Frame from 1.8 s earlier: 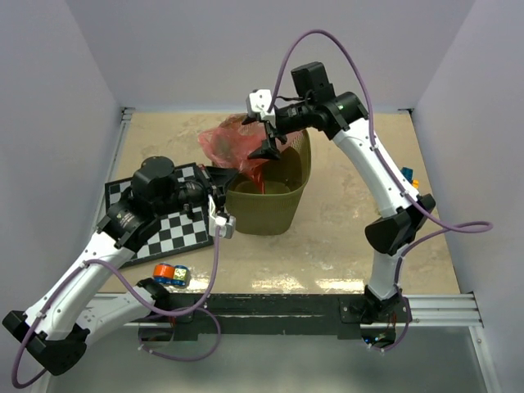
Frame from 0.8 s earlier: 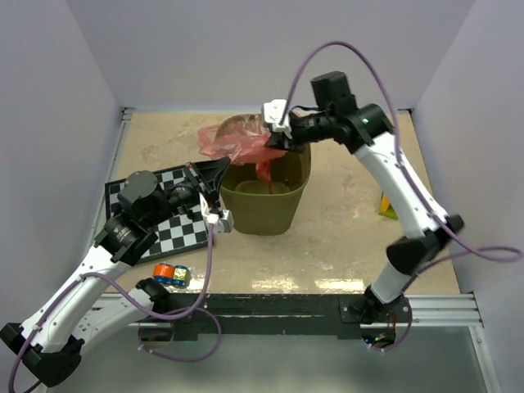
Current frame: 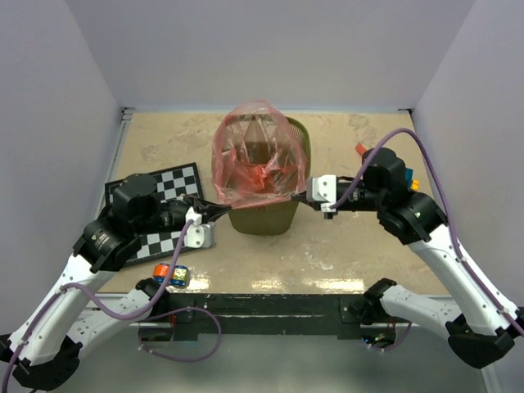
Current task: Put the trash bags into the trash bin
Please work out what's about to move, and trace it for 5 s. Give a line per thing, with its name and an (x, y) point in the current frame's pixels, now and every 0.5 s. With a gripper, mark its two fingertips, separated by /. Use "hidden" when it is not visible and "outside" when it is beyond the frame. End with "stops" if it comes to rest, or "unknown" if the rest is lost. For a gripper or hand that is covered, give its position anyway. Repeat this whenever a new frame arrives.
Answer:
red plastic trash bag: (258, 159) (254, 168) (255, 169) (255, 169) (255, 168) (256, 167) (256, 164) (260, 160) (260, 154) (261, 152) (264, 150)
robot's left gripper: (231, 207)/(231, 207) (232, 223)/(232, 223) (199, 190)/(209, 210) (200, 145)/(217, 153) (211, 150)/(218, 153) (215, 155)/(215, 155) (207, 152)/(207, 152) (206, 155)/(206, 155) (217, 140)/(217, 140) (226, 146)/(226, 146) (231, 131)/(231, 131)
robot's right gripper: (293, 196)/(293, 196) (294, 215)/(294, 214) (308, 195)/(318, 169) (270, 162)/(285, 136) (279, 154)/(293, 138) (282, 150)/(290, 141) (297, 138)/(297, 138) (321, 133)/(322, 133) (307, 133)/(307, 133) (303, 141)/(303, 140) (300, 124)/(300, 124)

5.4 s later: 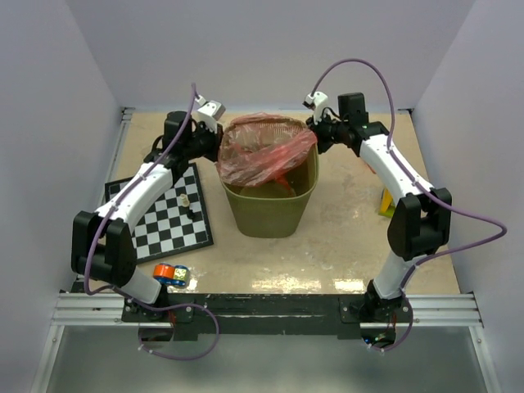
red plastic trash bag: (264, 150) (264, 159) (263, 169) (263, 170) (265, 174) (266, 175) (277, 170) (280, 172) (276, 177) (274, 180) (272, 182)
olive green trash bin: (269, 178) (272, 186) (273, 194) (273, 195) (273, 195) (273, 195) (273, 195) (272, 195) (272, 193) (272, 191) (273, 188)
robot's left gripper: (236, 149)/(236, 149) (241, 149)/(241, 149) (231, 169)/(231, 169) (207, 140)/(214, 148) (243, 165)/(247, 184) (249, 180)/(250, 196) (248, 179)/(248, 197) (247, 190)/(247, 190) (233, 228)/(233, 228) (235, 222)/(235, 222) (217, 214)/(221, 232)
robot's right gripper: (301, 146)/(301, 146) (297, 156)/(297, 156) (304, 160)/(313, 152) (326, 133)/(337, 105) (293, 167)/(292, 138) (286, 165)/(286, 164) (307, 155)/(307, 154) (312, 170)/(312, 170) (322, 214)/(322, 214) (319, 222)/(319, 222) (325, 214)/(327, 202)

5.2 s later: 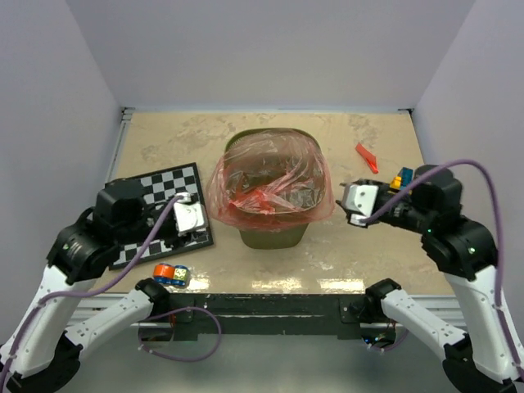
red plastic trash bag: (271, 183) (271, 183) (271, 183) (271, 179) (272, 172) (272, 170) (272, 167) (269, 158) (270, 154) (268, 159) (264, 160)
olive green trash bin: (273, 187) (273, 187) (273, 187) (273, 186) (273, 184) (272, 182) (272, 179) (270, 172) (271, 170) (267, 171) (264, 172)
robot's left gripper: (204, 211)/(209, 231) (189, 157)/(206, 169) (209, 168)/(220, 179) (219, 169)/(219, 169) (225, 152)/(225, 152) (230, 155)/(230, 155) (230, 160)/(230, 160) (229, 146)/(230, 146) (232, 144)/(232, 144) (235, 145)/(235, 145) (235, 155)/(235, 155)
robot's right gripper: (336, 198)/(340, 183) (295, 151)/(308, 131) (301, 149)/(315, 129) (306, 143)/(306, 143) (319, 125)/(319, 125) (311, 133)/(311, 132) (308, 141)/(308, 141) (300, 135)/(300, 135) (297, 137)/(297, 137) (298, 149)/(298, 149) (297, 152)/(298, 152)

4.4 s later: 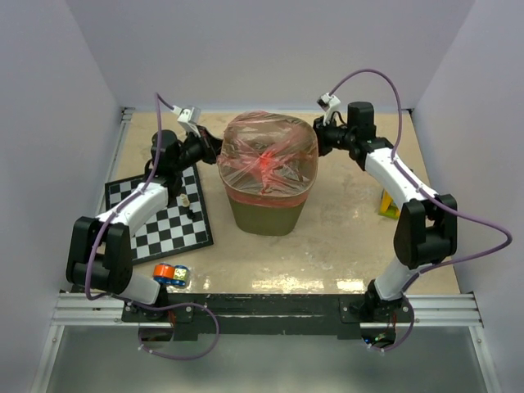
red plastic trash bag: (269, 159) (264, 159) (265, 163) (266, 166) (266, 168) (265, 169) (261, 169) (258, 169) (258, 169) (256, 167) (257, 158)
olive green trash bin: (268, 171) (264, 172) (265, 174) (265, 175) (265, 175) (265, 175) (261, 174) (259, 174) (259, 174) (257, 173) (258, 165)
robot's left gripper: (234, 145)/(234, 145) (236, 148)/(236, 148) (233, 167)/(233, 167) (231, 185)/(231, 185) (226, 191)/(226, 191) (222, 189)/(222, 189) (215, 191)/(215, 191) (196, 168)/(208, 172) (184, 185)/(200, 204) (206, 199)/(217, 226) (228, 204)/(228, 204)
robot's right gripper: (297, 148)/(297, 148) (298, 151)/(298, 151) (298, 156)/(298, 156) (301, 175)/(301, 175) (306, 178)/(306, 178) (311, 179)/(311, 178) (330, 192)/(330, 192) (343, 158)/(353, 150) (341, 209)/(344, 183) (300, 221)/(298, 199) (297, 191)/(297, 191)

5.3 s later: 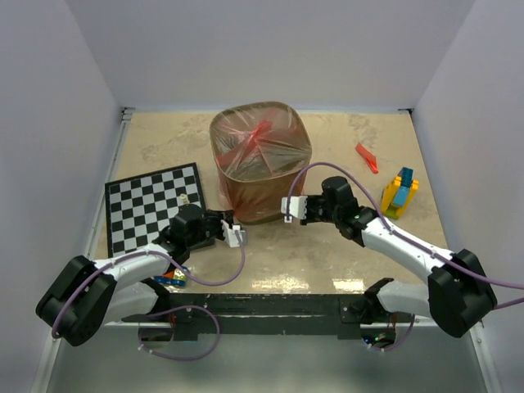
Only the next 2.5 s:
red plastic trash bag: (260, 161) (261, 162) (261, 163) (255, 162) (252, 158) (252, 155)
robot's left gripper: (234, 211)/(234, 211) (229, 210)/(230, 218) (218, 207)/(225, 230) (190, 192)/(206, 212) (181, 190)/(199, 208) (177, 190)/(196, 207)
robot's right gripper: (299, 204)/(299, 204) (313, 215)/(315, 195) (255, 92)/(262, 63) (252, 176)/(252, 164) (257, 194)/(256, 184) (256, 198)/(255, 189)

